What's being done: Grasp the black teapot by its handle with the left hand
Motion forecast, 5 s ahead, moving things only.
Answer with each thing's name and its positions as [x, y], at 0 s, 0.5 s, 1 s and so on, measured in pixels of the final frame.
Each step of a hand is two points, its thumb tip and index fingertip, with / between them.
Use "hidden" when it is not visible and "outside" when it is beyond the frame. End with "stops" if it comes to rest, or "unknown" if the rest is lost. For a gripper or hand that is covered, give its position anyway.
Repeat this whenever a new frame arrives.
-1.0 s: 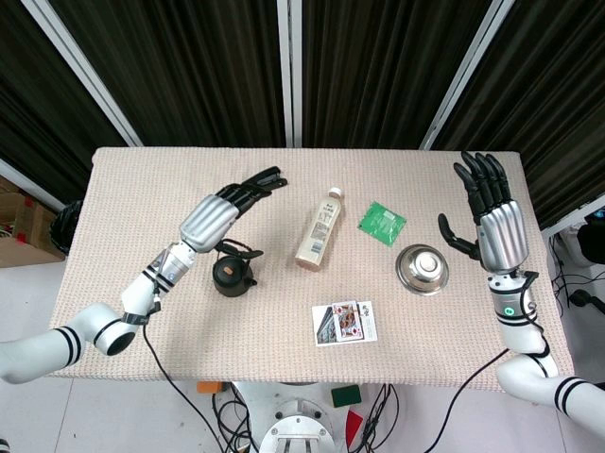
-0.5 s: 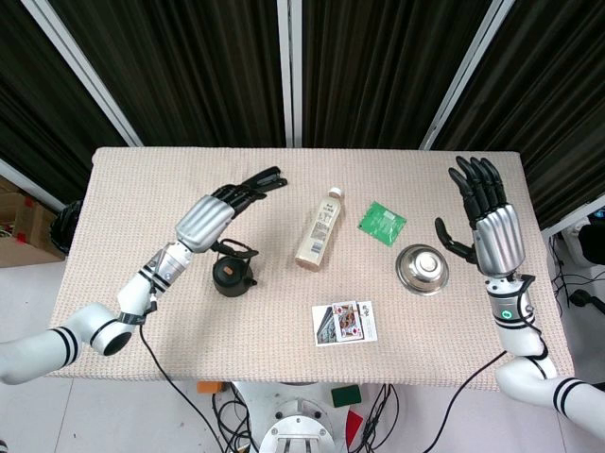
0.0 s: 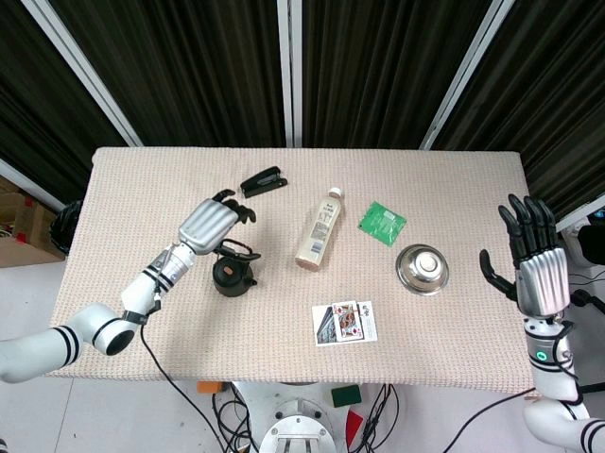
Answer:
left robot hand: [259, 256]/[253, 220] [260, 260]/[250, 232] [260, 273]/[242, 251] [263, 279]/[244, 259] [260, 283]/[240, 261] [255, 291]/[236, 268] [251, 294]/[232, 270] [250, 293]/[229, 269] [254, 288]/[232, 266] [256, 278]/[233, 262] [243, 274]/[230, 259]
right robot hand: [484, 252]/[501, 208] [517, 271]/[545, 230] [516, 265]/[545, 225] [511, 264]/[539, 223] [507, 265]/[532, 223] [505, 265]/[530, 222] [504, 265]/[528, 223] [506, 265]/[531, 223] [509, 266]/[535, 223] [509, 267]/[532, 224] [507, 268]/[529, 225]

